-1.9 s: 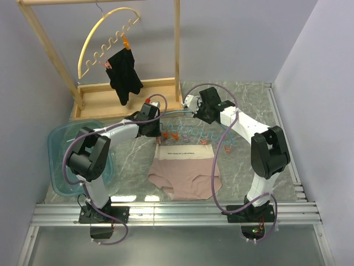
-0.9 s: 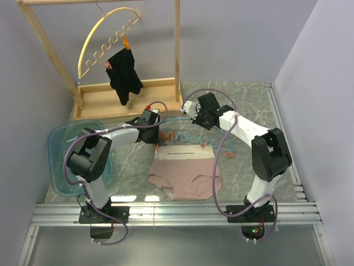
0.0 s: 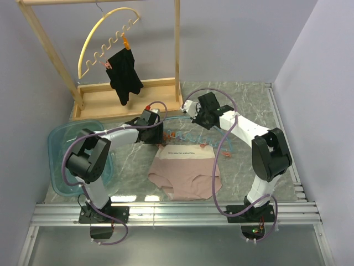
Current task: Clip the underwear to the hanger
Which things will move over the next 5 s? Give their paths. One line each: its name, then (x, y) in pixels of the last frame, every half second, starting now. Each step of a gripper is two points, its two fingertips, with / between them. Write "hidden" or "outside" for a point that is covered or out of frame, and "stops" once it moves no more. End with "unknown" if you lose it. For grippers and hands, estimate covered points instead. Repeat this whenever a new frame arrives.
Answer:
pink underwear with cream waistband: (185, 172) (182, 168) (180, 165) (178, 163) (178, 165) (180, 168) stops
blue hanger with clips: (195, 132) (191, 126) (186, 123) (183, 122) stops
robot's left gripper: (153, 142)/(163, 142) (151, 135)/(162, 135) (152, 131)/(163, 133) (163, 145)/(171, 147) (166, 159)/(172, 162) (169, 168)/(175, 172) (174, 127)/(185, 128) (182, 137)/(197, 135) (183, 137)/(198, 136) (184, 137)/(197, 136) (187, 136)/(196, 136)
robot's right gripper: (203, 124)/(204, 124) (200, 118)/(200, 118) (194, 114)/(194, 114) (191, 113)/(192, 110) (197, 112)/(201, 107) (208, 126)/(210, 124) (202, 130)/(205, 129) (221, 130)/(229, 128) (225, 136)/(233, 135) (226, 139)/(234, 138) (228, 139)/(235, 138)

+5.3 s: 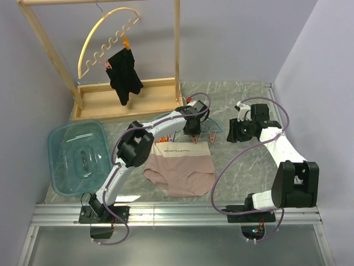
robot's right gripper: (227, 140)/(235, 139) (225, 144)/(229, 143) (213, 147)/(216, 147) (208, 147)/(212, 146) (204, 144)/(208, 143) (204, 141)/(205, 141) (205, 144)/(207, 144) (201, 146)/(201, 146) (198, 146)/(198, 146) (199, 142)/(199, 142) (201, 148)/(201, 148)

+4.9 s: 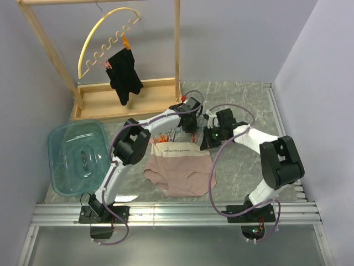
blue hanger with clips: (182, 124) (182, 124) (182, 124) (182, 124) (184, 125) (185, 125) (185, 125) (185, 125) (189, 128) stops
robot's left gripper: (194, 132)/(195, 132) (194, 132)/(195, 132) (194, 133)/(195, 132) (195, 133)/(196, 133) (196, 134)/(197, 133) (198, 134)/(199, 134) (198, 134)/(199, 134) (200, 134)/(201, 134) (200, 133)/(200, 132) (196, 133)/(204, 131) (197, 139)/(207, 138)
robot's right gripper: (201, 149)/(201, 149) (200, 146)/(200, 146) (197, 145)/(197, 145) (197, 146)/(197, 146) (199, 148)/(199, 148) (199, 143)/(199, 143) (199, 142)/(199, 142) (199, 142)/(199, 142) (205, 147)/(205, 147) (206, 147)/(206, 147) (210, 151)/(210, 151)

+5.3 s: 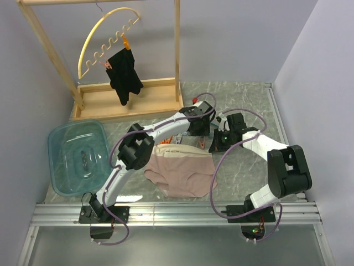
robot's left gripper: (196, 136)/(206, 135) (197, 138)/(204, 138) (196, 138)/(208, 137) (196, 138)/(206, 138) (196, 138)/(206, 138) (200, 140)/(205, 140) (203, 137)/(207, 137) (204, 134)/(207, 134) (201, 136)/(209, 137) (200, 137)/(208, 138) (206, 136)/(206, 136)

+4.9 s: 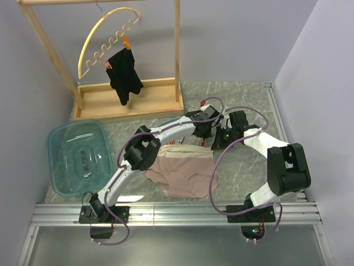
robot's left gripper: (205, 137)/(205, 137) (209, 135)/(209, 135) (207, 133)/(207, 133) (203, 134)/(213, 133) (199, 137)/(212, 137) (200, 139)/(209, 140) (205, 138)/(208, 138) (208, 135)/(208, 135) (208, 132)/(208, 132) (195, 128)/(209, 127) (171, 113)/(188, 112)
robot's right gripper: (212, 148)/(212, 148) (212, 149)/(212, 149) (208, 145)/(208, 145) (210, 146)/(210, 146) (211, 151)/(211, 151) (211, 151)/(211, 151) (211, 151)/(211, 151) (211, 149)/(211, 149) (211, 146)/(211, 146) (209, 143)/(214, 143) (205, 134)/(213, 134)

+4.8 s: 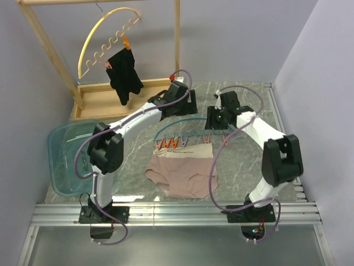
robot's left gripper: (180, 112)/(197, 110) (162, 105)/(179, 104) (160, 109)/(178, 109) (159, 111)/(176, 111) (172, 129)/(180, 132) (188, 141)/(193, 144) (188, 140)/(193, 145) (192, 143)/(194, 149) (194, 146)/(195, 153) (194, 144)/(196, 151) (196, 140)/(198, 147)
robot's right gripper: (205, 129)/(214, 129) (203, 139)/(213, 139) (200, 140)/(211, 140) (204, 139)/(208, 139) (202, 138)/(205, 138) (200, 134)/(204, 135) (199, 136)/(202, 137) (198, 135)/(201, 135) stops

